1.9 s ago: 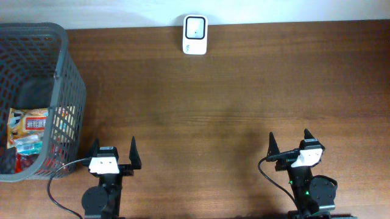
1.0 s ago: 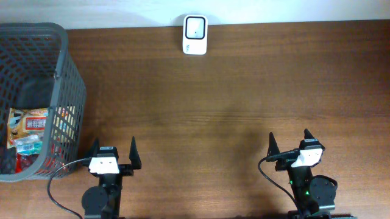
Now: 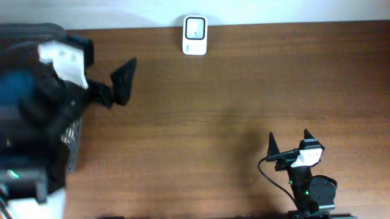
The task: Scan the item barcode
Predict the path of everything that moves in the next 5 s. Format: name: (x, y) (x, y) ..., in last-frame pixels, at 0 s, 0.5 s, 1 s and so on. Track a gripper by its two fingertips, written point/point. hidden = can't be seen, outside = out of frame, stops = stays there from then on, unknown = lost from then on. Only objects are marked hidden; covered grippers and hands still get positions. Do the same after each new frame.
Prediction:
yellow snack bag: (40, 126) (40, 126) (41, 125) (43, 124) (41, 123) (114, 81) (200, 74) (231, 97) stops
orange tissue pack: hidden hidden (28, 139) hidden hidden hidden (29, 132) hidden (30, 133) (32, 137) (129, 23)
robot's left gripper: (93, 47)/(134, 62) outside/(6, 87) (30, 139)/(43, 118) (29, 135)/(42, 117) (45, 122)/(58, 108) outside (218, 74)/(218, 74) (157, 46)/(191, 54) (4, 122)/(23, 91) (34, 140)/(35, 138) (108, 25)/(111, 23)

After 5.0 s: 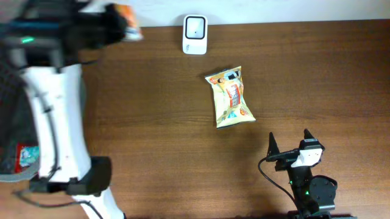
yellow snack bag: (231, 97) (231, 97) (252, 102) stops
orange tissue pack: (129, 23) hidden hidden (223, 107) (229, 106) (235, 106) (215, 104) stops
robot's left gripper: (108, 25)/(111, 23) (201, 92)/(203, 92) (210, 96)/(212, 96) (225, 96)/(232, 98) (224, 108)/(224, 108) (244, 102)/(244, 102) (200, 56)/(223, 57) (17, 58)/(49, 36) (34, 151)/(52, 129) (43, 137)/(43, 137) (42, 163)/(56, 139)

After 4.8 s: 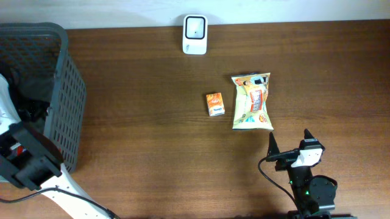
teal tissue pack: hidden hidden (93, 65) (196, 79) (230, 101) stops
red candy bag: (39, 158) (39, 158) (39, 158) (39, 158) (39, 158) (39, 158) (39, 158) (39, 158) hidden (49, 88) (183, 83)
robot's left gripper: (29, 147)/(50, 123) (46, 152)/(48, 147) (60, 53)/(64, 46) (229, 94)/(235, 95) (206, 76)/(236, 78) (63, 45)/(100, 27) (4, 128)/(21, 97) (47, 164)/(58, 137) (46, 149)/(46, 148) (22, 47)/(22, 47) (189, 65)/(189, 65)

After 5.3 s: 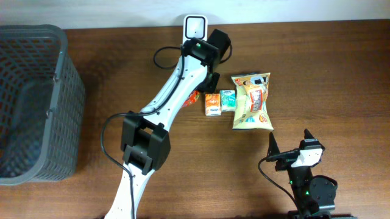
yellow snack bag: (252, 102) (252, 102) (252, 102) (252, 102) (252, 102) (252, 102) (251, 102) (250, 102) (273, 101) (299, 102) (280, 108)
robot's left gripper: (198, 88)/(199, 88) (187, 71)/(210, 77) (140, 65)/(171, 65) (133, 65)/(164, 64) stops
robot's right gripper: (272, 133)/(304, 130) (272, 133)/(304, 130) (272, 133)/(304, 130) (272, 133)/(304, 130) (249, 149)/(275, 128) (252, 102)/(279, 89) (250, 96)/(275, 100) (252, 101)/(262, 104) (334, 93)/(334, 93) (283, 99)/(301, 100) (250, 108)/(277, 103)

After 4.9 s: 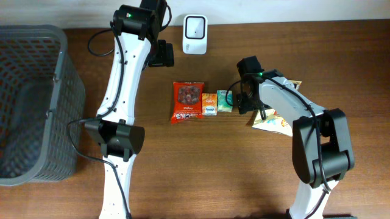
yellow snack bag: (279, 108) (284, 108) (260, 85) (265, 102) (269, 104) (269, 106) (269, 108) (268, 113) stops
robot's right gripper: (248, 108)/(274, 103) (276, 107)/(276, 107) (252, 70)/(252, 70) (291, 107)/(299, 119) (273, 102)/(273, 102) (276, 96)/(281, 96) (274, 99)/(285, 100) (263, 130)/(264, 130) (268, 99)/(281, 102) (269, 113)/(297, 118) (272, 103)/(299, 112)

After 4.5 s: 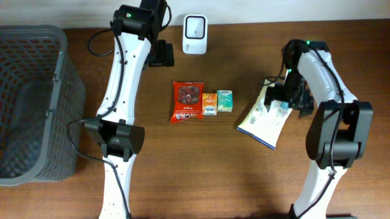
yellow snack bag: (269, 115) (268, 116) (268, 116) (282, 116) (288, 115) stops
orange tissue pack: (209, 104) (209, 104) (209, 104) (209, 104) (209, 104) (209, 104) (207, 105) (199, 110) stops
teal tissue pack: (225, 101) (225, 101) (225, 101) (225, 101) (225, 101) (225, 101) (223, 101) (220, 81) (221, 12) hidden hidden
red candy bag: (187, 102) (187, 102) (187, 102) (187, 102) (187, 102) (187, 102) (185, 102) (177, 102) stops
robot's right gripper: (269, 113)/(297, 118) (272, 103)/(299, 112) (237, 102)/(249, 104) (256, 110)/(274, 113) (277, 93)/(297, 95) (235, 96)/(253, 99) (224, 103)/(229, 104) (217, 95)/(218, 96) (226, 15)/(226, 15) (195, 20)/(195, 19) (215, 9)/(216, 9)

